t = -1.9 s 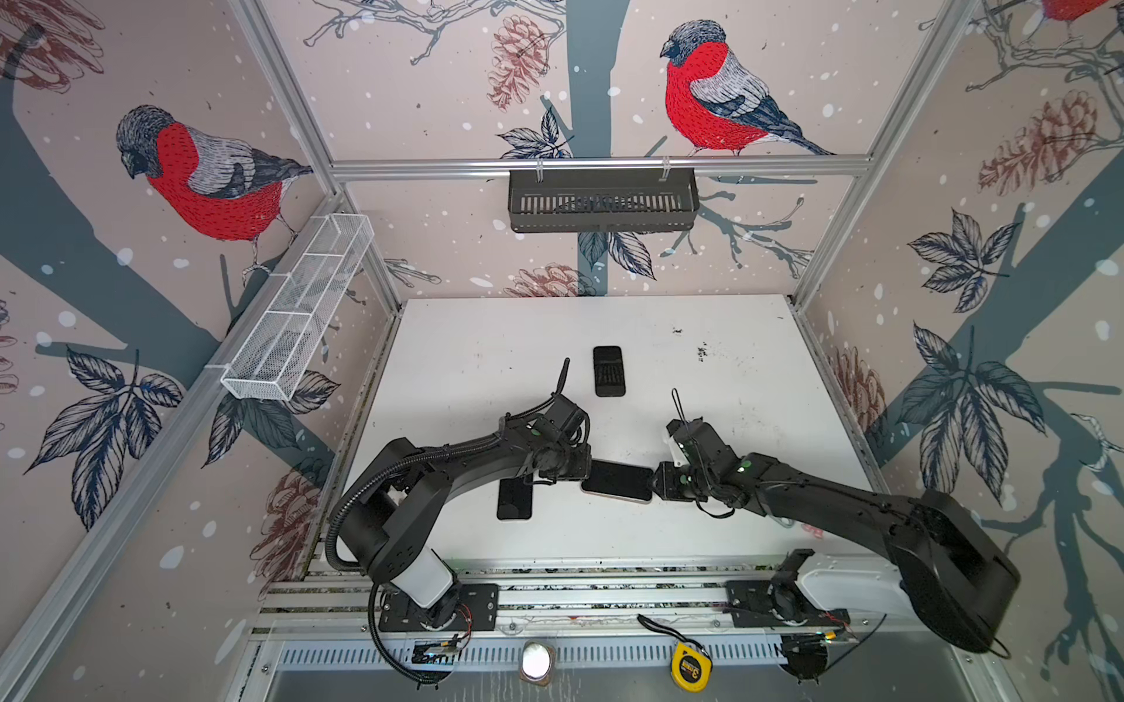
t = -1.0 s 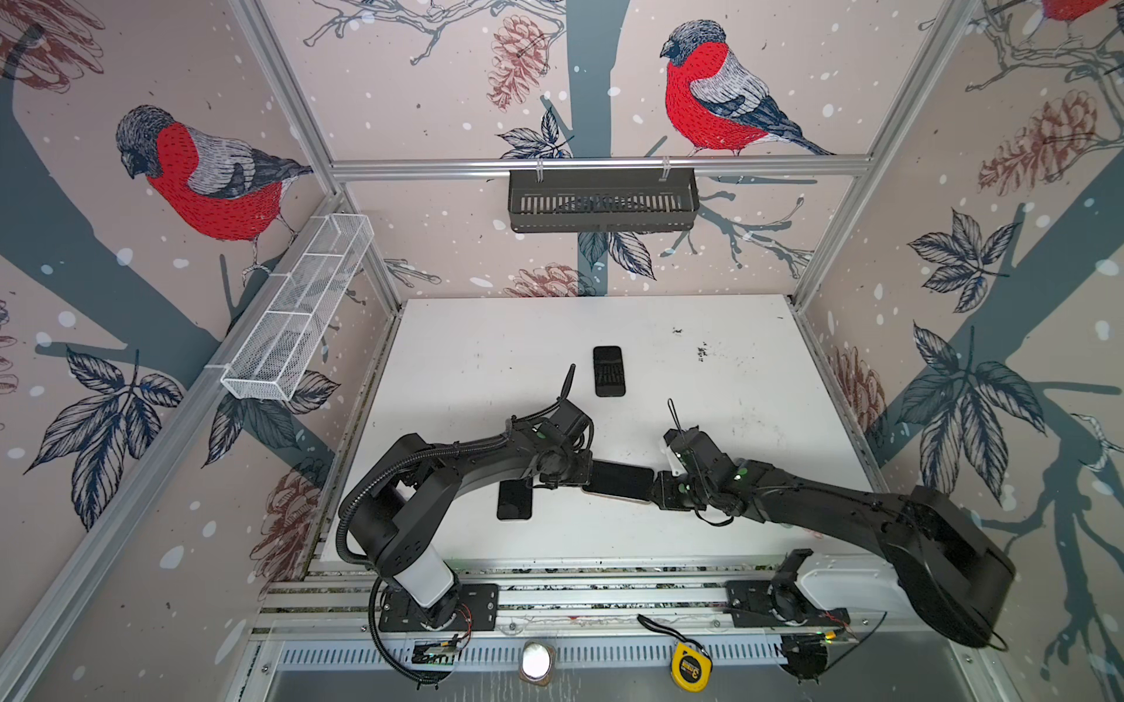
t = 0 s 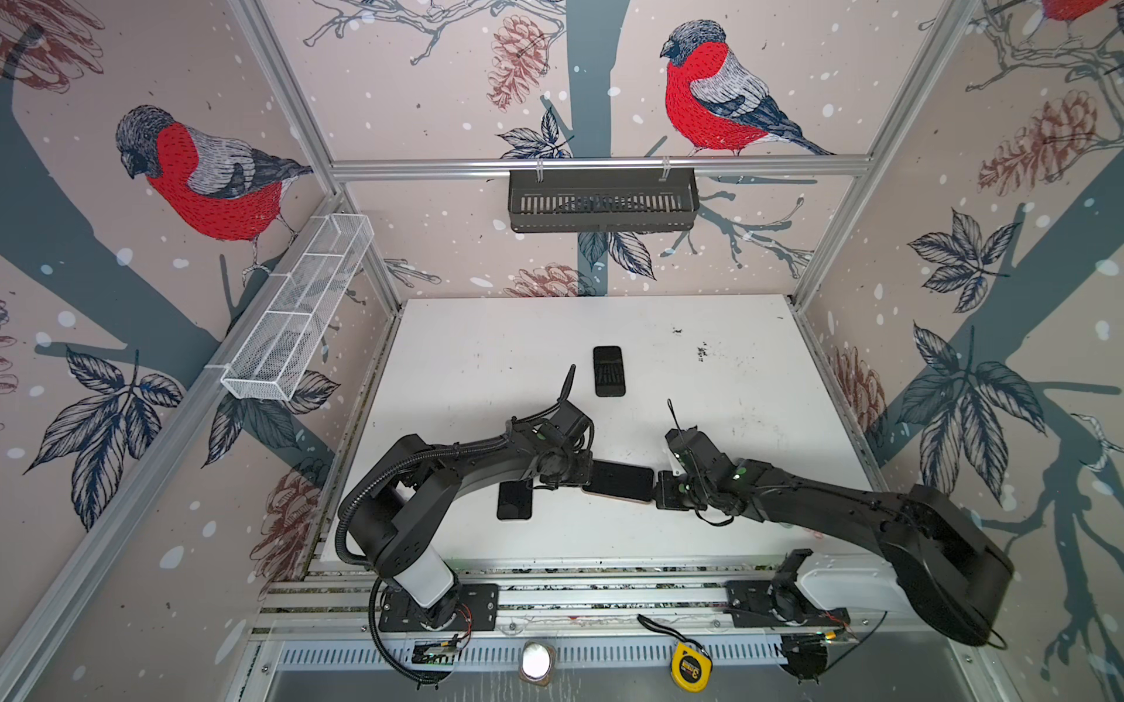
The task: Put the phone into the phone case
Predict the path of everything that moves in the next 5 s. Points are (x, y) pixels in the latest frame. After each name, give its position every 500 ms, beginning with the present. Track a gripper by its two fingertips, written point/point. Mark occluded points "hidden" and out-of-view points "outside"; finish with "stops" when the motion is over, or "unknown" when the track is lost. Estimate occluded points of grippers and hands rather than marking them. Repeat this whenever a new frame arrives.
robot's left gripper: (584, 479)/(588, 479) (584, 475)/(588, 475) (590, 501)/(594, 502) (591, 477)/(596, 478) stops
robot's right gripper: (651, 496)/(651, 496) (652, 464)/(661, 465) (644, 450)/(655, 452) (633, 491)/(642, 491) (639, 490)/(647, 490) (641, 493)/(646, 493) (641, 494)/(644, 494) (639, 492)/(644, 491) (636, 492)/(640, 492) stops

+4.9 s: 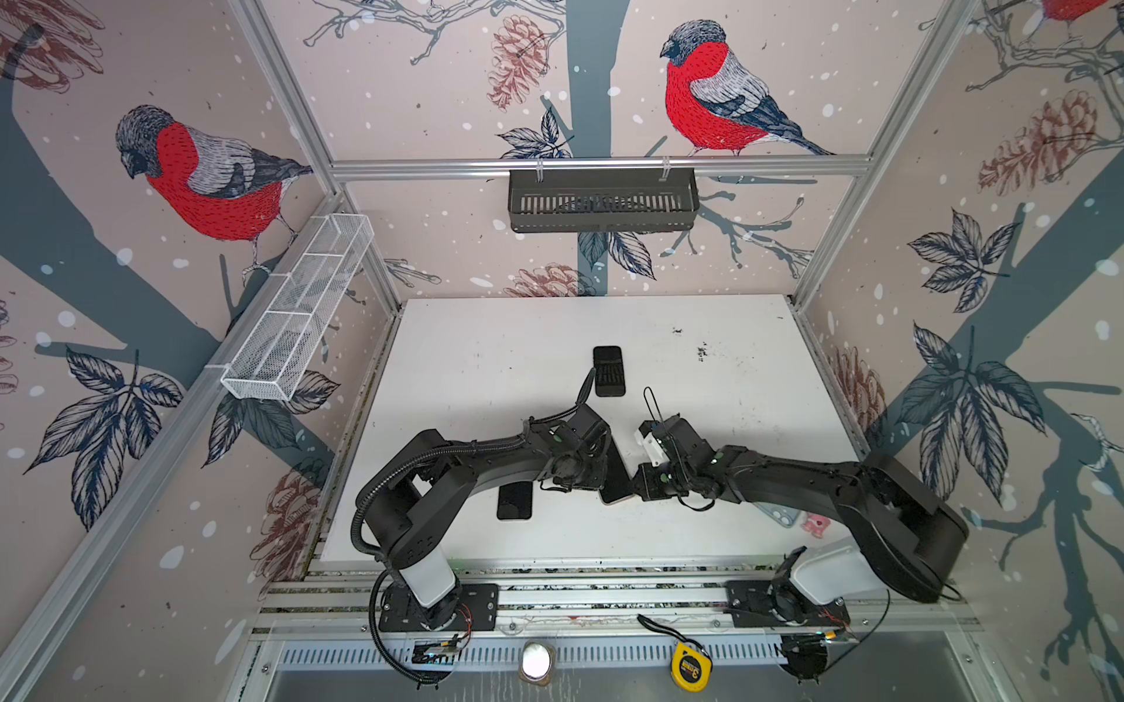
robot's left gripper: (595, 483)/(602, 484) (591, 482)/(599, 483) (596, 481)/(604, 482) (598, 483)/(605, 484) (598, 483)/(605, 484) (597, 483)/(605, 484) (597, 483)/(605, 484) (596, 484)/(603, 484) (591, 483)/(598, 483) (544, 443)/(559, 444) (488, 442)/(505, 443)
robot's right gripper: (631, 494)/(634, 493) (627, 492)/(631, 491) (624, 480)/(634, 478) (633, 462)/(672, 455) (653, 464)/(664, 464) (640, 493)/(644, 492) (637, 494)/(640, 493) (638, 494)/(639, 494) (630, 484)/(646, 479) (619, 486)/(632, 481) (616, 496)/(631, 491)

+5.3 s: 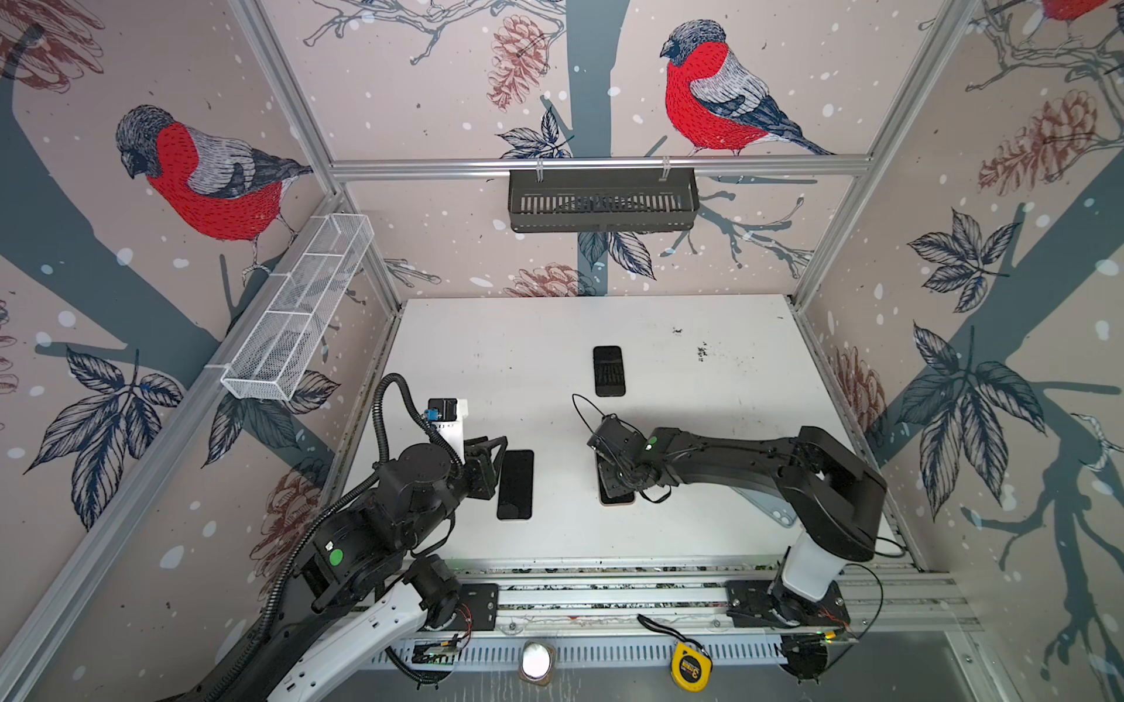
black phone in pink case: (615, 470) (615, 470) (619, 469) (628, 450) (644, 404) (655, 367) stops
robot's right gripper: (612, 484)/(626, 479) (593, 459)/(623, 449) (598, 477)/(633, 465) (614, 461)/(645, 457) (640, 389)/(670, 389) (639, 365)/(667, 364) (649, 373)/(681, 372) (727, 426)/(761, 440) (714, 455)/(734, 465) (718, 463)/(722, 465) (646, 460)/(646, 460)

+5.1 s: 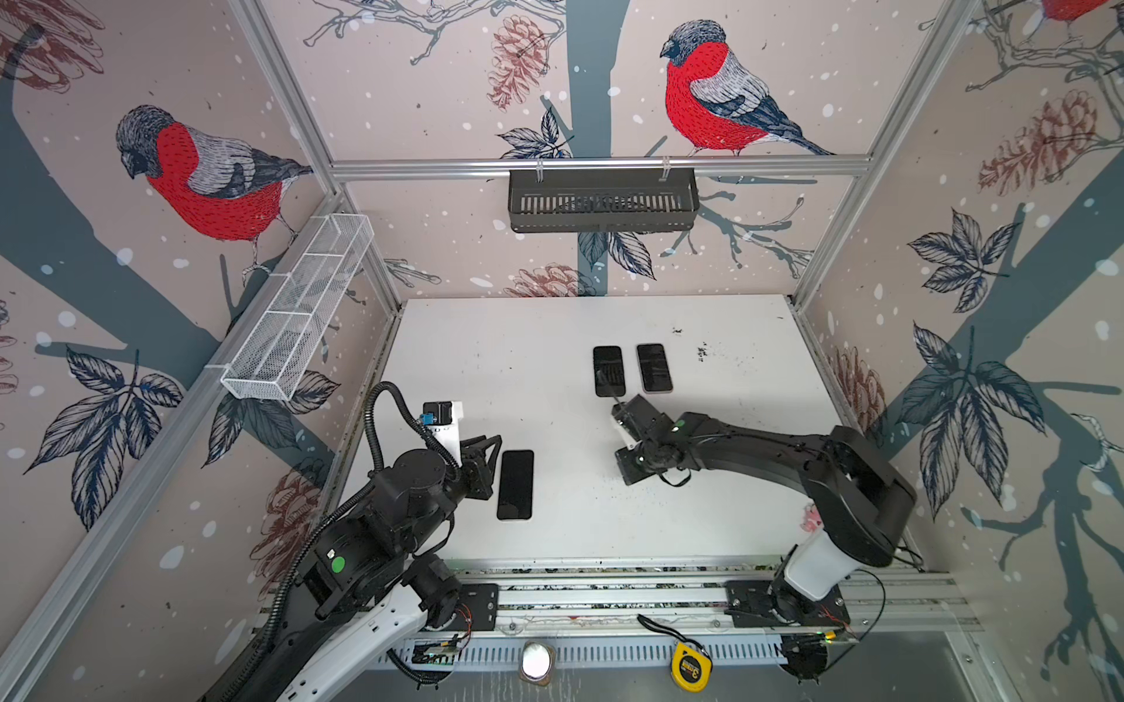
light blue phone case: hidden hidden (595, 490) (594, 490) (597, 483) (602, 473) (607, 468) (613, 461) (615, 458) (611, 461) (605, 459)
robot's right gripper: (624, 469)/(624, 468) (577, 526)/(578, 525) (617, 454)/(637, 444) (615, 472)/(629, 472) (608, 471)/(609, 471) (599, 451)/(615, 441) (612, 467)/(626, 458) (628, 457)/(644, 448) (634, 471)/(651, 462) (635, 468)/(635, 468) (626, 459)/(626, 459)

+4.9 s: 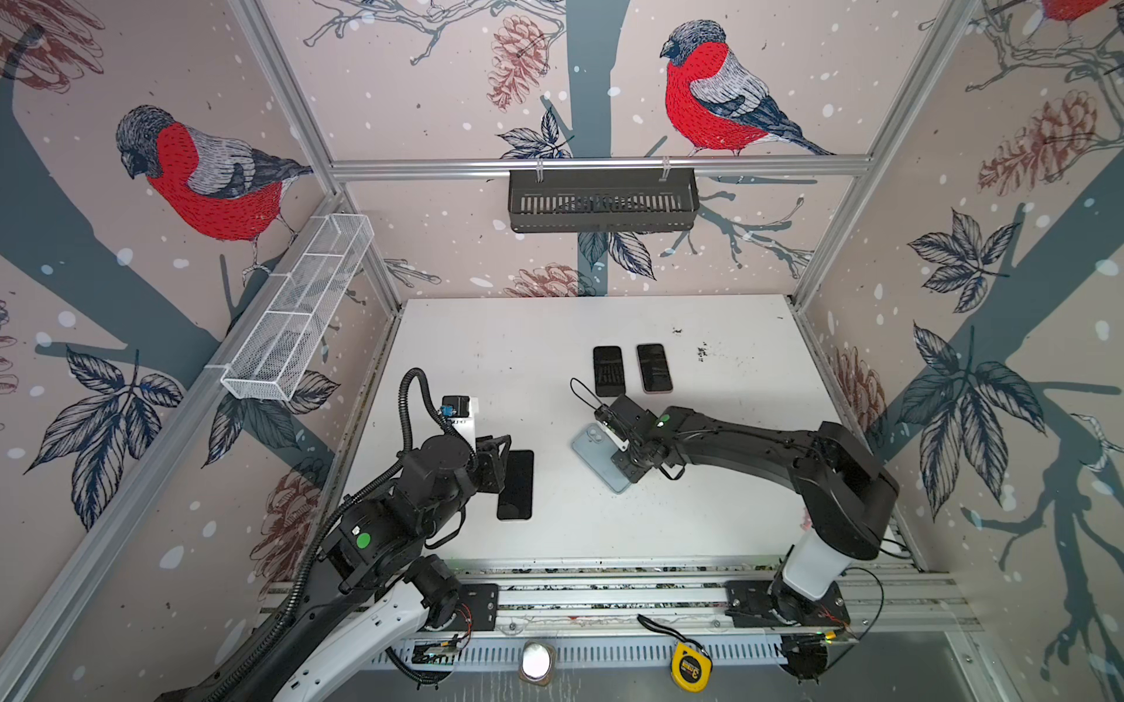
black phone: (515, 484) (515, 484) (515, 484) (519, 484) (533, 483) (539, 483) (537, 483) (537, 483) (537, 481) (578, 462) (598, 460)
robot's left gripper: (493, 438)/(509, 438) (493, 438)/(512, 438) (490, 482)/(523, 471) (498, 503)/(528, 486) (532, 496)/(555, 483) (498, 422)/(523, 419) (471, 435)/(498, 435) stops
robot's right gripper: (629, 459)/(630, 458) (624, 460)/(644, 439) (631, 451)/(660, 437) (626, 459)/(656, 444) (624, 459)/(653, 445) (553, 492)/(582, 471) (534, 506)/(570, 478) (529, 505)/(564, 479) (538, 497)/(558, 483) (576, 477)/(601, 460) (604, 474)/(630, 461)

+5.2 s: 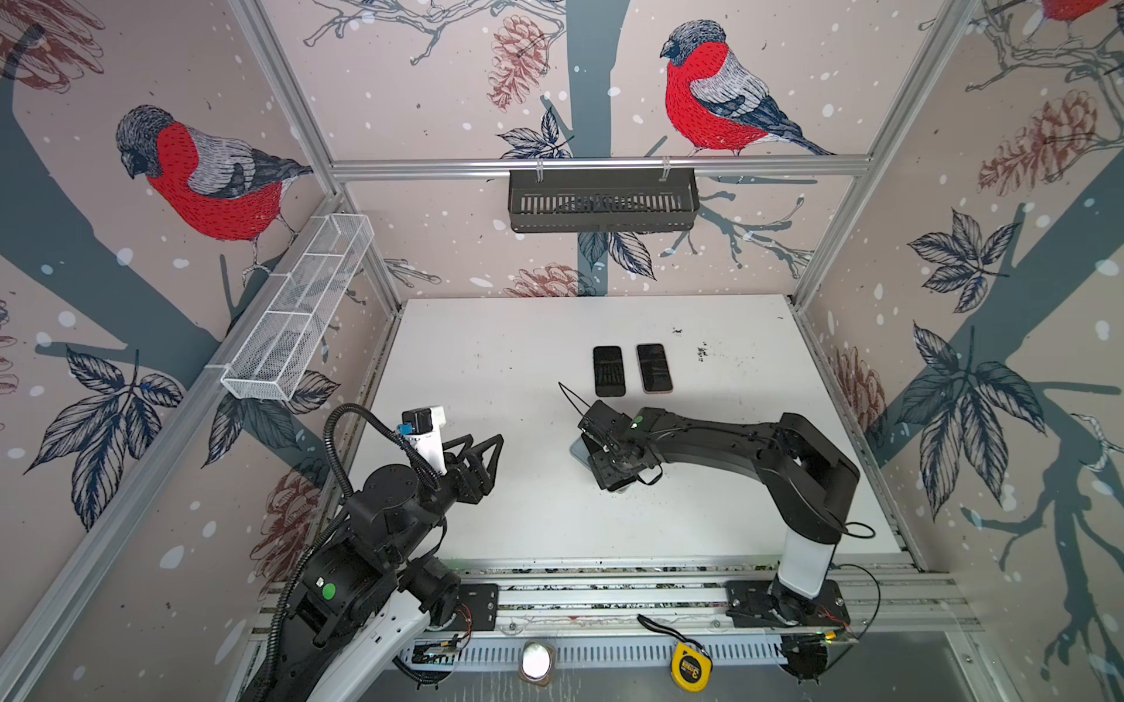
black phone: (608, 460) (606, 456) (604, 456) (604, 451) (601, 442) (587, 449) (583, 450) (575, 445) (571, 432) (570, 423) (569, 418)
robot's left gripper: (473, 436)/(501, 437) (473, 436)/(501, 437) (473, 436)/(500, 437) (473, 436)/(501, 437) (528, 444)/(554, 442) (567, 442)/(582, 439) (573, 442)/(574, 442) (555, 432)/(557, 431) (548, 417)/(549, 416) (545, 411)/(545, 410) (543, 410)/(542, 409)
robot's right gripper: (599, 475)/(628, 461) (587, 466)/(620, 454) (586, 465)/(618, 455) (588, 458)/(617, 450) (595, 460)/(622, 443) (581, 474)/(604, 450) (576, 480)/(600, 455) (608, 443)/(638, 423) (622, 429)/(623, 432) (606, 435)/(602, 438) (598, 430)/(597, 432)

